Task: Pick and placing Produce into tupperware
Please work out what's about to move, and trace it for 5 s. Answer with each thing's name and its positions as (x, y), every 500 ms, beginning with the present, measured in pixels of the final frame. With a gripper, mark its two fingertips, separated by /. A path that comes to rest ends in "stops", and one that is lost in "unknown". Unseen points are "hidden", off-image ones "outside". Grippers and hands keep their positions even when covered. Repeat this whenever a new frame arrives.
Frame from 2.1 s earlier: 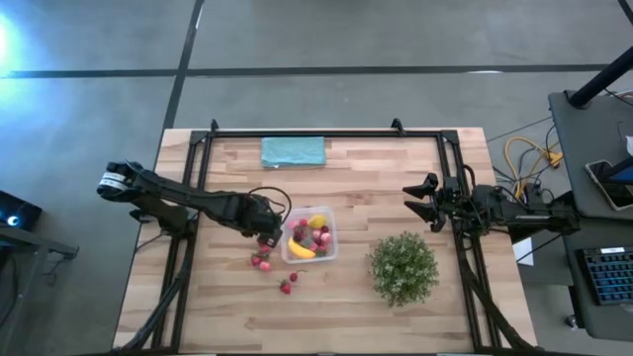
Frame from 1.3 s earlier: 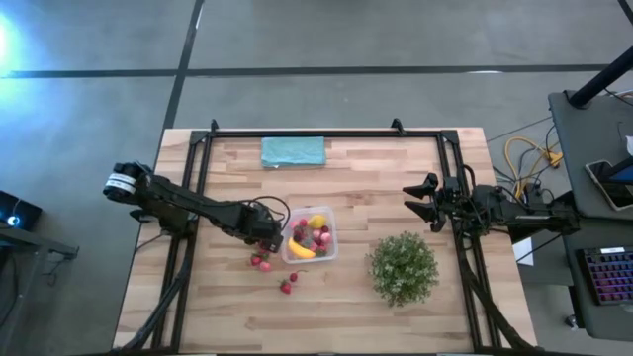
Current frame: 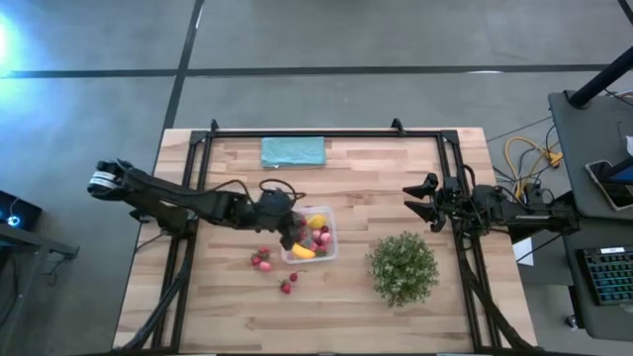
robot's left gripper: (299, 213)/(303, 219) (305, 220)/(312, 233) (276, 245)/(277, 263) (271, 251)/(273, 270) (274, 247)/(277, 266) (280, 245)/(283, 263) (280, 242)/(283, 260) (285, 244)/(288, 261) (291, 252)/(293, 269) (291, 256)/(292, 266) (288, 259)/(289, 262)

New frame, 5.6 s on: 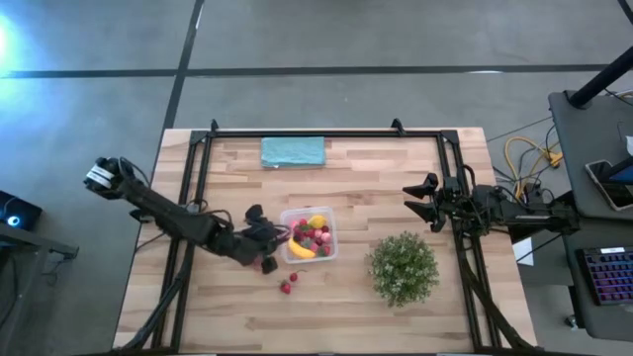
red cherry with stem: (294, 277) (294, 277) (294, 277) (294, 277) hidden (294, 277) hidden hidden hidden hidden (310, 233)
robot's left gripper: (287, 233)/(289, 237) (296, 222)/(301, 236) (270, 258)/(270, 275) (280, 274)/(283, 289) (293, 277)/(299, 292) (293, 273)/(301, 287) (293, 274)/(301, 288) (294, 270)/(301, 282) (294, 279)/(297, 284) (302, 269)/(303, 273) (301, 235)/(307, 244)

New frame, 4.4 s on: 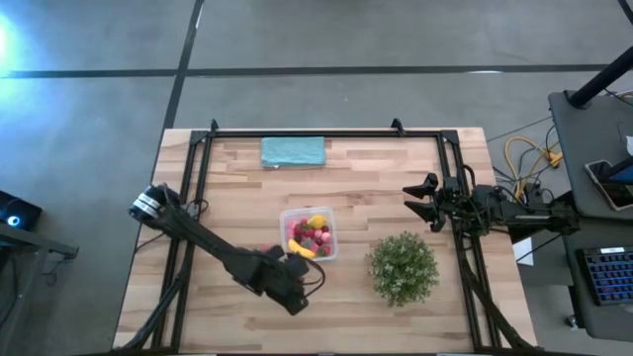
red strawberry: hidden (284, 289) (284, 289) hidden hidden hidden hidden hidden hidden (307, 243) (307, 243)
robot's left gripper: (302, 278)/(304, 282) (303, 234)/(307, 241) (284, 264)/(297, 268) (272, 296)/(287, 296) (281, 293)/(295, 292) (281, 291)/(295, 291) (285, 291)/(292, 291) (288, 242)/(295, 244) (302, 224)/(314, 231) (267, 258)/(282, 265) (256, 266)/(272, 272)

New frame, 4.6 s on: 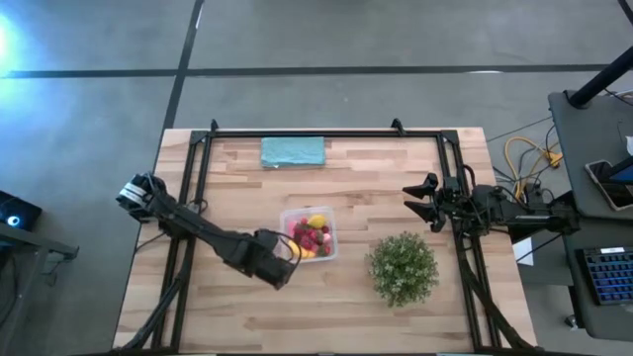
robot's left gripper: (265, 261)/(280, 268) (259, 268)/(274, 273) (266, 265)/(280, 270) (269, 264)/(278, 267) (273, 266)/(281, 268) (296, 232)/(303, 236) (297, 231)/(309, 237) (275, 254)/(283, 267) (264, 246)/(269, 261) (265, 250)/(269, 266) (271, 249)/(275, 264)

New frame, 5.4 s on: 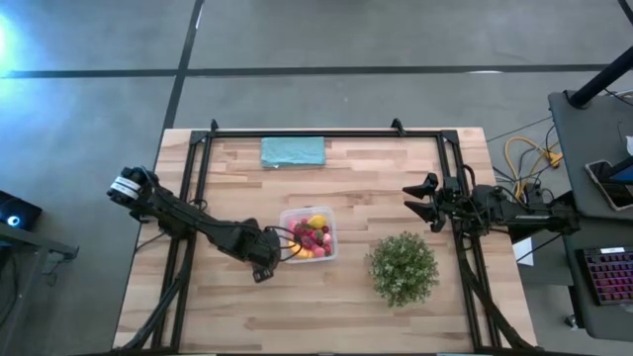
robot's left gripper: (267, 247)/(271, 261) (267, 245)/(272, 259) (271, 249)/(274, 256) (297, 229)/(299, 238) (306, 222)/(312, 234) (267, 235)/(274, 251) (248, 254)/(263, 262) (246, 256)/(261, 262) (253, 259)/(263, 263) (274, 242)/(281, 245) (307, 218)/(315, 224)

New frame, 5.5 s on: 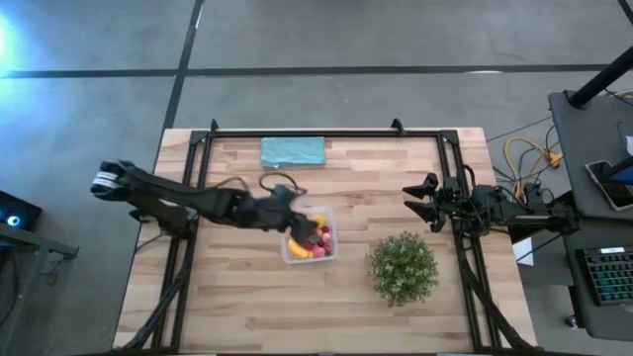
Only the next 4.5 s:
robot's left gripper: (304, 214)/(316, 221) (285, 185)/(288, 204) (246, 180)/(243, 199) (246, 198)/(241, 216) (251, 197)/(250, 212) (254, 200)/(254, 215) stops

